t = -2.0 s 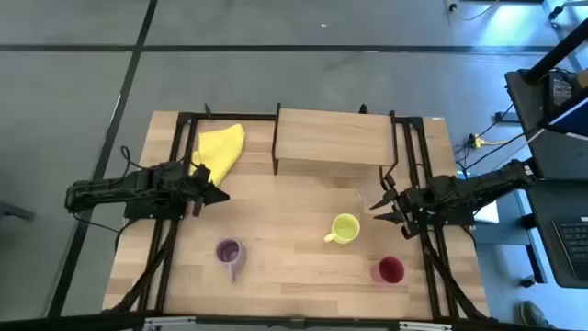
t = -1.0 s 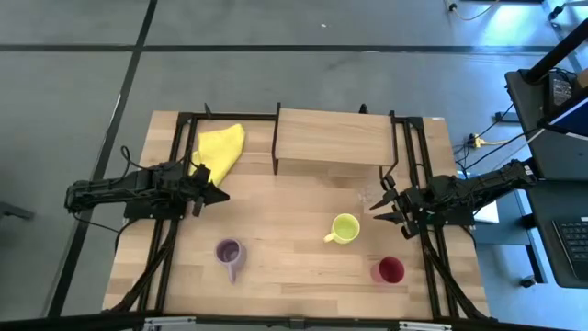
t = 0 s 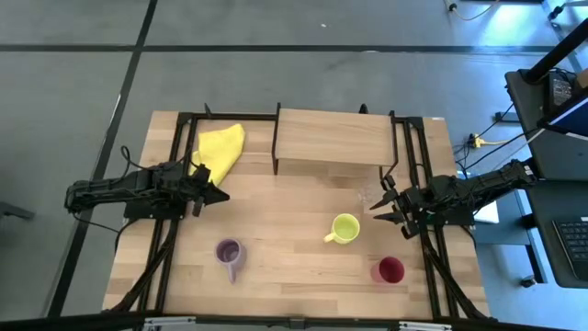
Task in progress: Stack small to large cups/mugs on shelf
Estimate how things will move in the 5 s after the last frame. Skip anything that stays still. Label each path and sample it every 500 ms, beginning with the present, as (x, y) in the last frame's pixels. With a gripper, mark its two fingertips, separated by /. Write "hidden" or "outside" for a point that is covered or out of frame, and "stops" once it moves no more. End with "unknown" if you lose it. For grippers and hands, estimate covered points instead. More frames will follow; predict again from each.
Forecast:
robot's right gripper: (373, 218)/(370, 210) (377, 212)/(374, 203) (401, 198)/(398, 189) (413, 192)/(410, 183) (414, 192)/(410, 183) (415, 191)/(410, 183) (416, 191)/(410, 183) (418, 190)/(412, 182) (394, 186)/(391, 176) (392, 191)/(391, 183) (385, 198)/(383, 191)

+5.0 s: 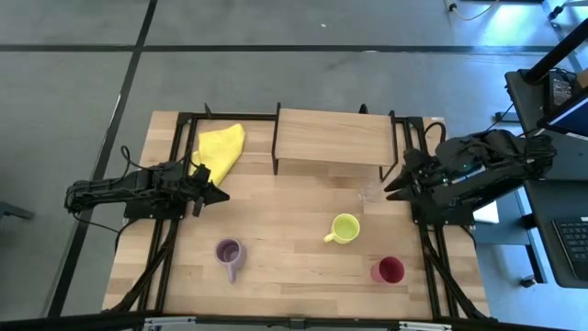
clear plastic cup: (370, 192) (370, 192) (370, 192) (370, 192) (370, 192) hidden hidden hidden hidden (369, 184) (370, 173)
robot's right gripper: (385, 198)/(383, 191) (388, 189)/(391, 182) (371, 199)/(375, 185) (368, 202)/(375, 193) (369, 205)/(373, 194) (369, 205)/(374, 195) (371, 198)/(373, 193) (372, 202)/(375, 197) (374, 201)/(374, 200) (366, 200)/(366, 199) (370, 186)/(371, 185)

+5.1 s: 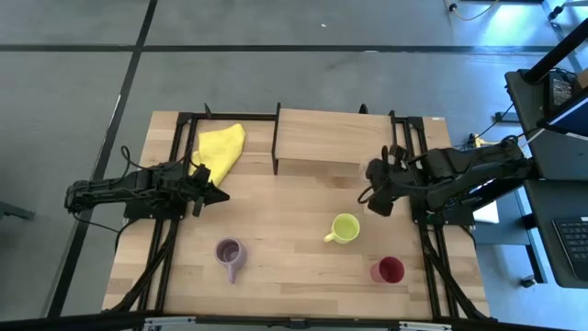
clear plastic cup: (370, 169) (370, 153) (373, 141) (376, 135) stops
robot's right gripper: (371, 178)/(371, 177) (370, 160)/(370, 160) (372, 149)/(372, 149) (375, 142)/(375, 141) (377, 146)/(377, 145) (378, 145)/(379, 140) (379, 137)/(380, 130) (372, 127)/(374, 122) (367, 132)/(367, 132) (368, 132)/(368, 132) (370, 142)/(370, 141)

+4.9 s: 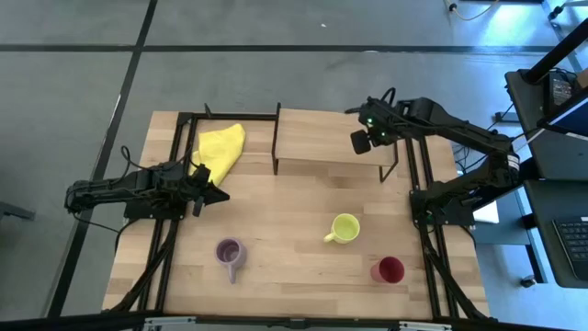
robot's right gripper: (372, 139)/(372, 139) (364, 139)/(364, 139) (366, 135)/(366, 135) (371, 141)/(371, 141) (371, 147)/(371, 147) (347, 133)/(352, 131) (358, 116)/(365, 112) (370, 111)/(378, 108) (373, 109)/(383, 105) (379, 117)/(386, 114) (374, 122)/(380, 118)

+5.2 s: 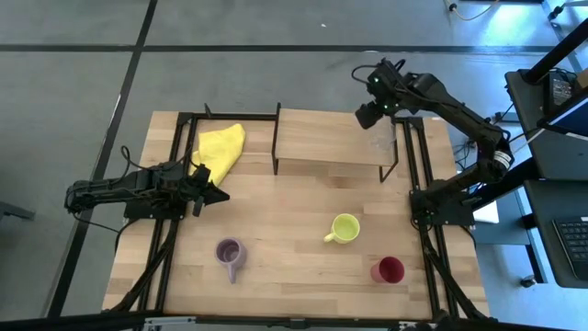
clear plastic cup: (381, 141) (382, 140) (382, 141) (381, 143) (380, 143) (378, 142) (373, 141) (369, 140) (372, 138) stops
robot's right gripper: (370, 110)/(377, 105) (395, 112)/(403, 110) (392, 130)/(400, 129) (392, 137)/(400, 136) (392, 131)/(392, 131) (389, 128)/(389, 128) (385, 128)/(386, 128) (386, 128)/(386, 127) (386, 123)/(386, 122) stops

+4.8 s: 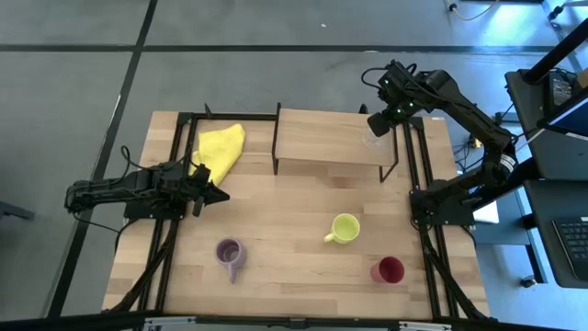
robot's right gripper: (386, 122)/(386, 122) (385, 122)/(386, 121) (385, 122)/(385, 122) (389, 125)/(389, 124) (385, 124)/(389, 122) (387, 124)/(390, 121) (392, 132)/(395, 131) (387, 138)/(387, 138) (391, 139)/(391, 139) (394, 155)/(394, 155) (389, 147)/(389, 147)

